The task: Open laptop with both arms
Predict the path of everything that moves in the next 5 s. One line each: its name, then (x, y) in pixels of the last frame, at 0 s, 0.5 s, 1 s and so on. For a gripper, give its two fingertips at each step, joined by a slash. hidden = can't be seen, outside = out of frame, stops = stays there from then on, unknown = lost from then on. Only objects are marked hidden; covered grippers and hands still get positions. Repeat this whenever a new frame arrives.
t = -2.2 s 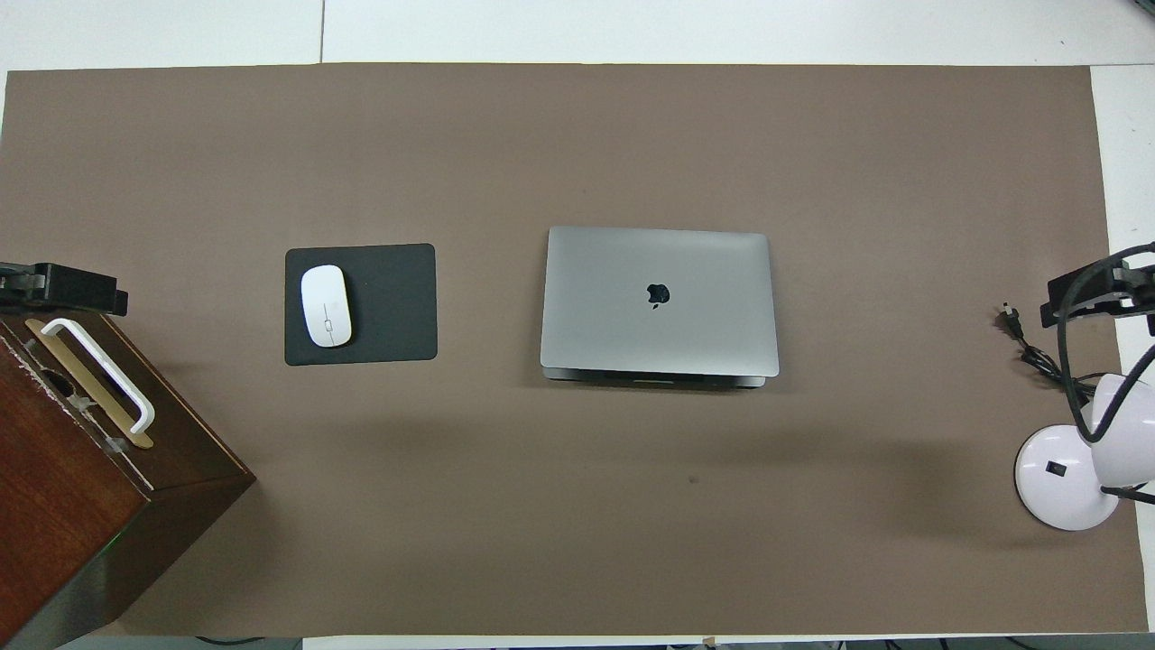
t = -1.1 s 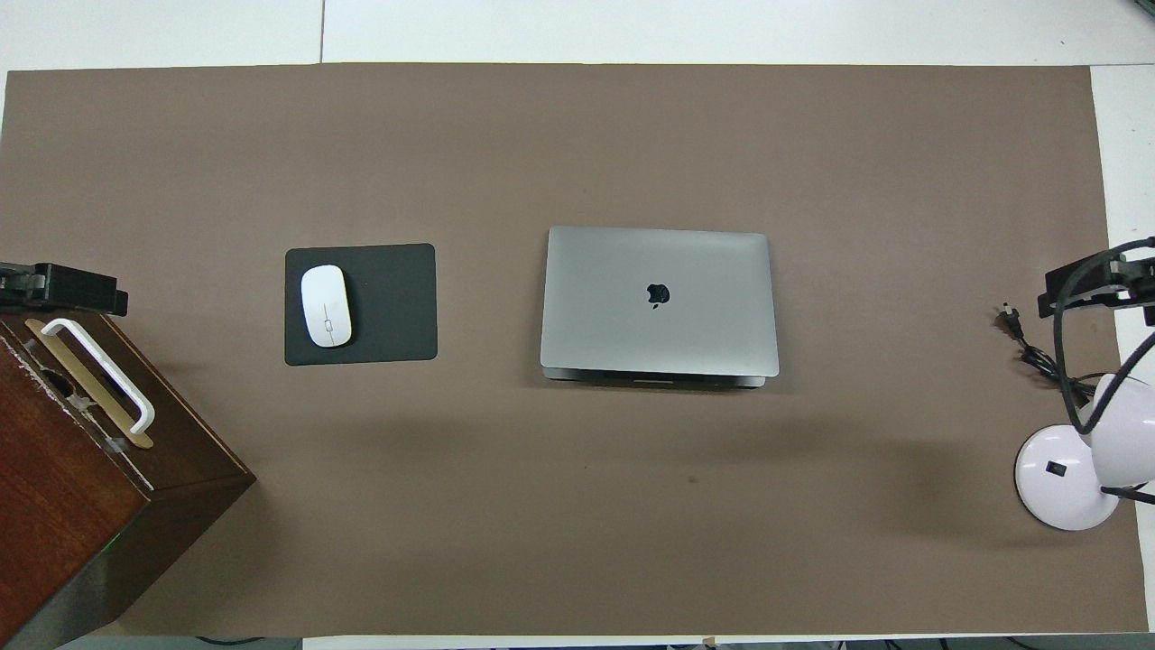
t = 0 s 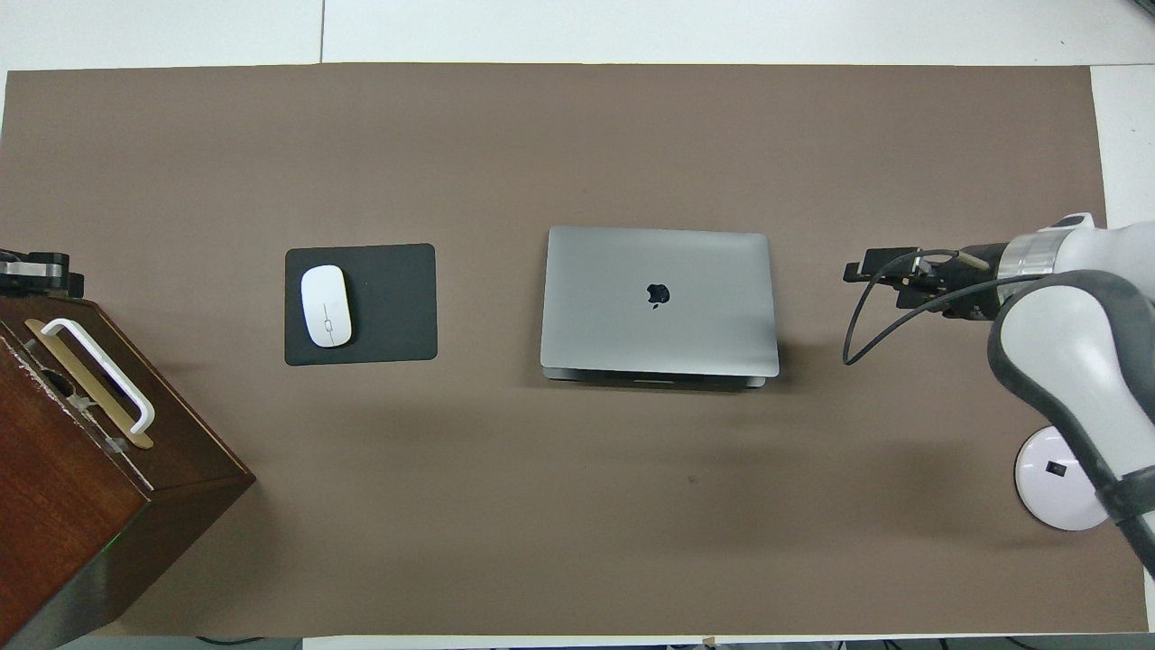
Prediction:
robot's left gripper: (73, 288)/(72, 288) (87, 251)/(86, 251) (142, 240)/(141, 240) (221, 251)/(220, 250) (291, 263)/(290, 263) (359, 293)/(358, 293) (421, 319)/(420, 319) (464, 349)/(463, 349) (497, 348)/(497, 348) (527, 348)/(526, 347) (539, 352)/(539, 352)
robot's right gripper: (899, 297)/(849, 273) (847, 330)/(811, 290) (762, 356)/(735, 304) (699, 393)/(683, 332) (682, 433)/(667, 374) (696, 419)/(681, 363) (700, 401)/(684, 346) stops

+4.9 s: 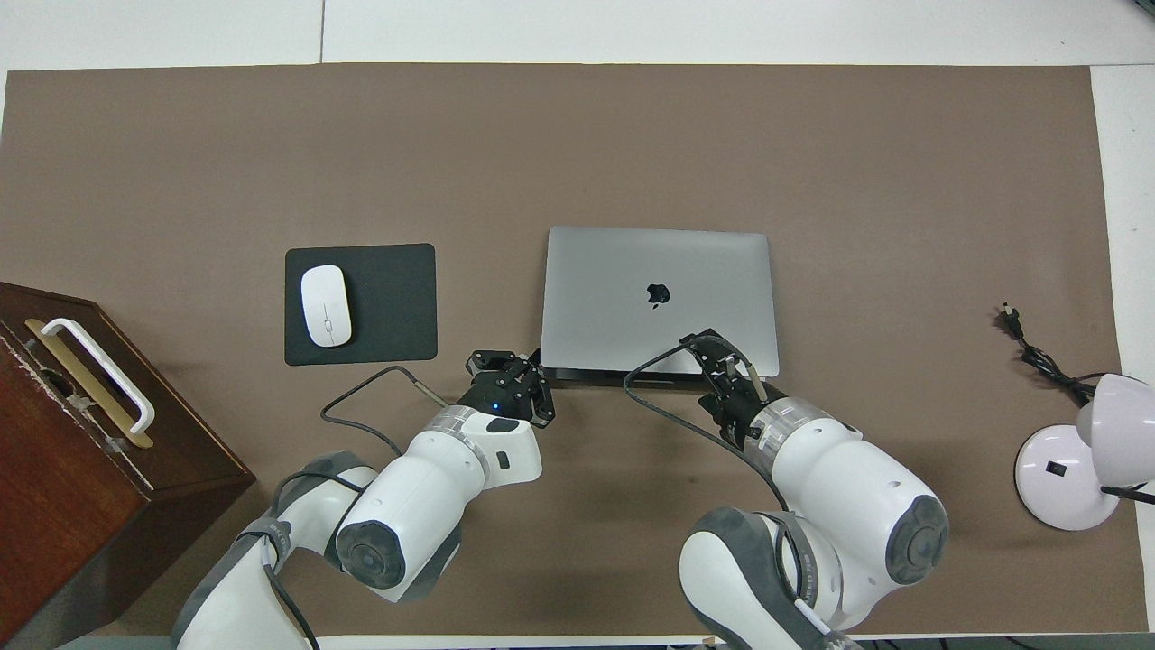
silver laptop: (659, 307) (659, 307) (659, 307) (659, 307) (659, 307) (660, 307) (661, 307) (661, 300) (661, 274) (663, 259) (664, 250)
robot's right gripper: (704, 396)/(686, 342) (707, 394)/(689, 340) (706, 386)/(689, 332) (717, 374)/(698, 321) (715, 366)/(697, 311) (713, 355)/(695, 300) (690, 306)/(672, 249) (687, 251)/(672, 189) (676, 191)/(664, 124) (674, 166)/(661, 100) (662, 159)/(648, 94)

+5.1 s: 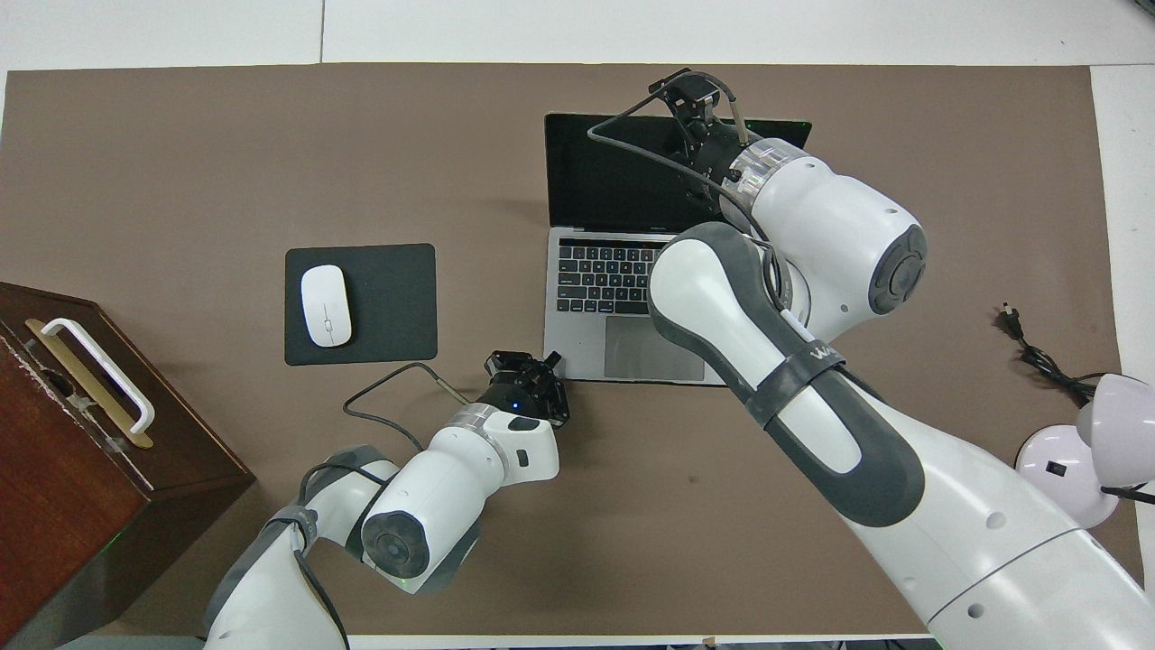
robot's left gripper: (552, 352)/(552, 352) (549, 338)/(548, 338) (533, 321)/(533, 321) (482, 300)/(465, 292) (401, 286)/(333, 268) (255, 290)/(174, 280) (143, 325)/(39, 313) (111, 331)/(4, 325) (121, 327)/(15, 319) (121, 314)/(13, 306) (122, 316)/(15, 313)
robot's right gripper: (659, 162)/(644, 96) (599, 241)/(591, 164) (730, 263)/(712, 181) (811, 276)/(752, 240) (921, 338)/(845, 330) (1052, 341)/(959, 342) (1150, 351)/(1048, 352) (1117, 362)/(1020, 359) (1096, 372)/(1002, 369) stops

